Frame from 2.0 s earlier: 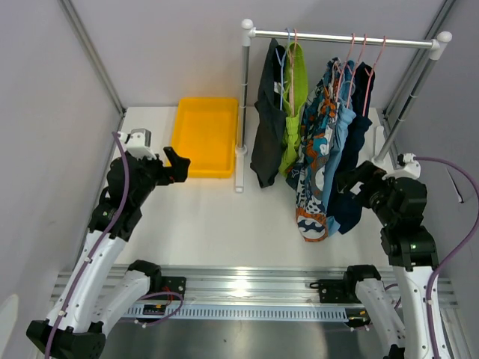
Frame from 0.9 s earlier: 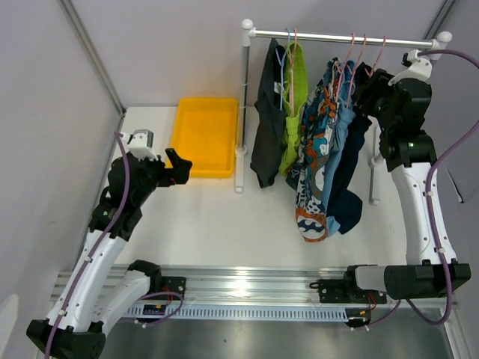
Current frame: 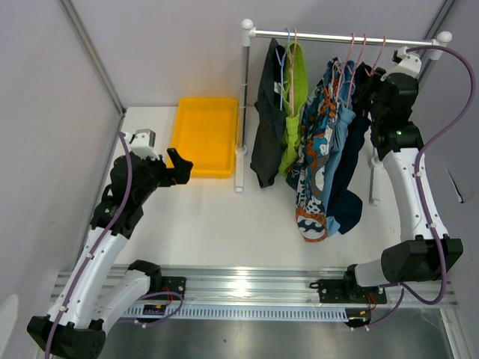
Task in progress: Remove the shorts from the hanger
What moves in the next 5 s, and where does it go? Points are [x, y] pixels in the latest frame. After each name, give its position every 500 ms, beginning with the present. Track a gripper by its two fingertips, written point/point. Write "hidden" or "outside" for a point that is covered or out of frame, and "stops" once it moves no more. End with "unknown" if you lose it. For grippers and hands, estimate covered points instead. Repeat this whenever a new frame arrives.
navy shorts: [350, 153] [350, 153] [366, 148] [363, 169] [358, 176] [360, 177] [361, 174] [358, 182] [351, 188] [343, 200] [330, 235]
light blue shorts: [337, 146] [337, 146] [339, 148] [337, 147] [337, 147] [337, 147] [336, 145] [335, 145] [332, 145] [332, 143] [326, 152]
pink wire hanger: [372, 81] [374, 81] [404, 89] [398, 120] [391, 129] [396, 130] [397, 131] [390, 144] [387, 148] [391, 158] [376, 112]
robot's left gripper: [166, 164]/[191, 163] [166, 165]/[191, 164] [178, 165]/[202, 168] [251, 196]/[266, 222] [323, 215]/[339, 247] [344, 200]/[365, 231] [362, 206]/[374, 222] [349, 225]/[349, 226] [326, 255]/[327, 255] [343, 175]/[343, 175] [306, 279]/[306, 280]
robot's right gripper: [362, 87]/[368, 89] [367, 89]/[368, 89] [396, 90]/[396, 90] [391, 130]/[391, 130] [380, 137]/[380, 137] [391, 138]/[391, 138] [391, 140]/[391, 140] [395, 138]/[395, 138] [390, 136]/[390, 137] [391, 142]/[391, 142] [376, 96]/[376, 97]

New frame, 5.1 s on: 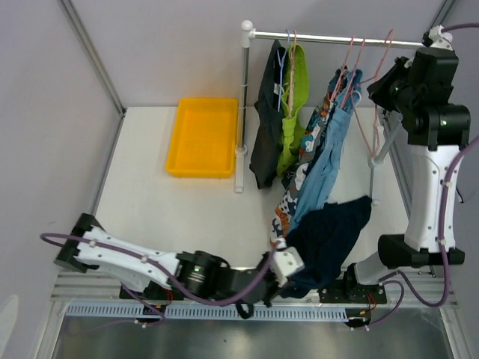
navy shorts: [326, 245] [289, 250] [207, 218] [158, 151] [212, 119] [211, 137] stops
light blue shorts: [325, 156] [319, 160] [322, 159] [323, 159] [323, 159] [323, 159] [323, 159] [323, 159] [329, 156] [337, 150] [343, 150]
pink wire hanger: [370, 97] [379, 85] [383, 96] [376, 93] [376, 93] [376, 93] [376, 93] [376, 93] [384, 90] [396, 83] [401, 86]
pink wire hanger: [352, 77] [354, 78] [358, 80] [355, 79] [355, 79] [355, 79] [355, 79] [355, 79] [361, 77] [371, 73] [375, 76]
robot's left gripper: [294, 279]/[294, 279] [248, 252]/[249, 252] [178, 160]/[179, 161] [151, 66]/[151, 66] [184, 40]/[184, 40] [193, 96]/[216, 97] [181, 132]/[209, 136] [177, 161]/[204, 166] [175, 160]/[202, 165] [173, 160]/[200, 164] [171, 160]/[198, 164]
robot's right gripper: [373, 88]/[373, 88] [384, 76]/[385, 76] [384, 94]/[390, 98] [377, 113]/[405, 130] [349, 153]/[374, 166] [352, 142]/[378, 151] [343, 93]/[363, 101] [353, 85]/[368, 92] [344, 88]/[351, 91] [350, 90]/[350, 90] [364, 86]/[364, 86]

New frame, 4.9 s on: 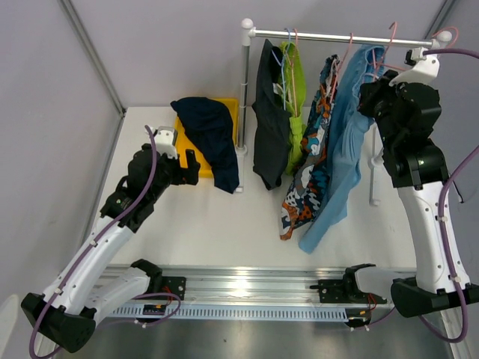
light blue shorts: [345, 147] [335, 167] [333, 185] [333, 200] [333, 202] [339, 200] [343, 207] [328, 201] [334, 189] [321, 202] [290, 236]
pink wire hanger: [405, 79] [384, 123] [379, 159] [378, 190] [377, 204] [384, 212] [390, 227] [382, 235] [387, 231] stops
pink wire hanger: [378, 71] [357, 103] [353, 138] [358, 160] [361, 161] [368, 154] [370, 152] [358, 164] [366, 168] [371, 193] [366, 136]
robot's left gripper: [171, 160]/[199, 164] [170, 160]/[198, 164] [173, 161]/[200, 165] [288, 210]/[303, 238] [341, 215]/[357, 244] [344, 221]/[353, 236] [330, 226]/[331, 227] [298, 267]/[299, 267] [306, 228]/[306, 229] [324, 174]/[324, 174] [249, 191]/[249, 191]
robot's right gripper: [365, 85]/[365, 85] [344, 118]/[344, 118] [345, 144]/[346, 144] [352, 166]/[352, 166] [352, 168]/[352, 168] [359, 158]/[359, 158] [358, 155]/[358, 155] [355, 152]/[355, 152] [362, 149]/[363, 149] [363, 175]/[363, 175] [359, 123]/[360, 123]

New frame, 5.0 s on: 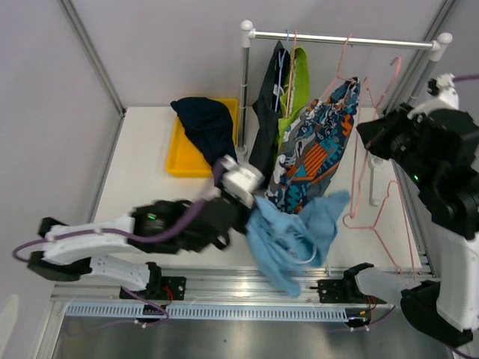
light blue shorts: [293, 238] [170, 173] [202, 125] [205, 133] stops
orange and teal patterned shorts: [311, 153] [301, 163] [303, 161] [303, 161] [303, 161] [303, 161] [303, 161] [303, 161] [304, 161] [316, 164] [323, 159]
pink wire hanger: [366, 136] [367, 139] [362, 145] [369, 114] [370, 92] [367, 95] [373, 96] [376, 96] [367, 96] stops
robot's left gripper: [259, 201]/[259, 201] [186, 77]/[186, 77] [182, 54]/[194, 53] [190, 142]/[215, 144] [174, 173]/[202, 176] [171, 186]/[198, 190] [171, 186]/[198, 190] [172, 186]/[199, 191] [172, 186]/[199, 191] [187, 185]/[211, 193] [274, 184]/[289, 204]
robot's right gripper: [362, 125]/[362, 126] [364, 129]/[364, 129] [356, 150]/[356, 150] [366, 108]/[366, 108] [367, 88]/[367, 88] [364, 84]/[391, 100] [354, 69]/[383, 84] [321, 72]/[347, 84] [328, 82]/[330, 83] [331, 82]/[331, 82] [339, 79]/[339, 79]

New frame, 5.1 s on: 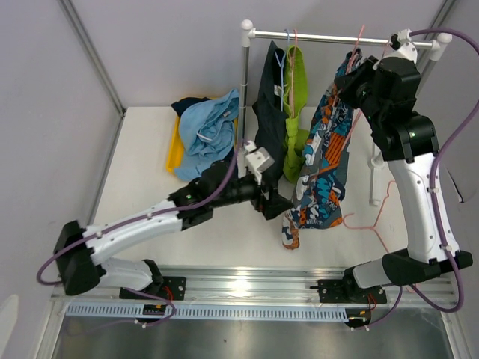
orange and teal patterned shorts: [324, 159] [327, 164] [323, 172] [321, 176] [326, 168] [304, 205] [287, 227] [245, 219] [173, 191] [155, 146] [199, 120]
lime green shorts: [296, 117] [297, 117] [297, 118] [298, 119] [296, 118] [290, 121] [286, 136] [282, 147] [277, 158] stops
pink wire hanger: [364, 94] [367, 94] [372, 92] [369, 89] [364, 85] [360, 85] [370, 90] [370, 92] [367, 95] [364, 94] [368, 96]
pink wire hanger: [344, 84] [347, 91] [344, 97] [342, 109] [354, 115] [333, 123] [340, 92] [345, 87] [344, 92] [341, 87] [342, 93]
robot's left gripper: [278, 184]/[293, 204] [314, 178]/[319, 184] [299, 224]/[299, 224] [301, 246]/[301, 246] [331, 192]/[331, 192] [284, 233]/[284, 233] [254, 259]/[254, 259] [235, 229]/[235, 229] [159, 133]/[159, 133] [134, 33]/[134, 33] [186, 51]/[200, 52]
robot's right gripper: [340, 80]/[340, 80] [343, 90]/[343, 90] [343, 91]/[343, 91] [342, 94]/[342, 94] [349, 112]/[349, 113] [327, 108]/[328, 108] [335, 76]/[336, 76] [338, 87]/[338, 87] [334, 94]/[352, 111] [336, 129]/[356, 143] [327, 158]/[346, 169]

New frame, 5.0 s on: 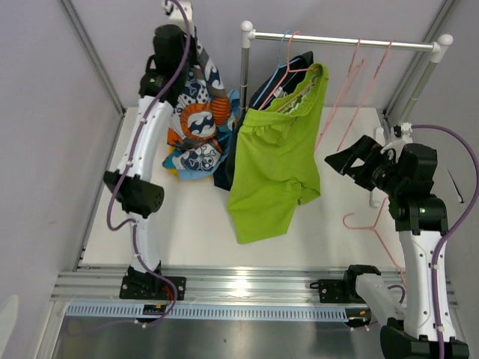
lime green shorts: [276, 159] [276, 159] [276, 159] [276, 159] [292, 151] [303, 149] [309, 148] [313, 148] [310, 153] [284, 188] [291, 201]
pink wire hanger: [367, 96] [375, 94] [368, 94] [375, 94] [375, 93] [376, 93] [376, 93] [376, 93] [374, 93] stops
pink wire hanger: [342, 93] [345, 90] [341, 93] [344, 93] [341, 92] [341, 92] [347, 92] [354, 93] [350, 93] [344, 93] [344, 93]
pink wire hanger: [289, 80] [289, 80] [289, 80] [289, 80] [290, 77] [300, 78] [313, 83] [321, 86] [328, 91] [327, 107] [339, 121]
robot's left gripper: [186, 46]/[194, 46] [186, 120]/[212, 123] [161, 169]/[189, 172] [162, 183]/[189, 186] [164, 184]/[190, 186] [202, 176]/[224, 188] [282, 178]/[296, 202] [299, 183]/[312, 203] [299, 203]/[299, 203] [283, 248]/[283, 248] [294, 181]/[294, 181]
robot's right gripper: [327, 158]/[346, 169] [316, 105]/[332, 108] [285, 87]/[294, 90] [272, 87]/[281, 90] [275, 89]/[275, 89] [302, 84]/[302, 84] [308, 100]/[308, 100] [313, 99]/[313, 100] [318, 101]/[318, 101] [327, 94]/[327, 94] [342, 115]/[342, 115]

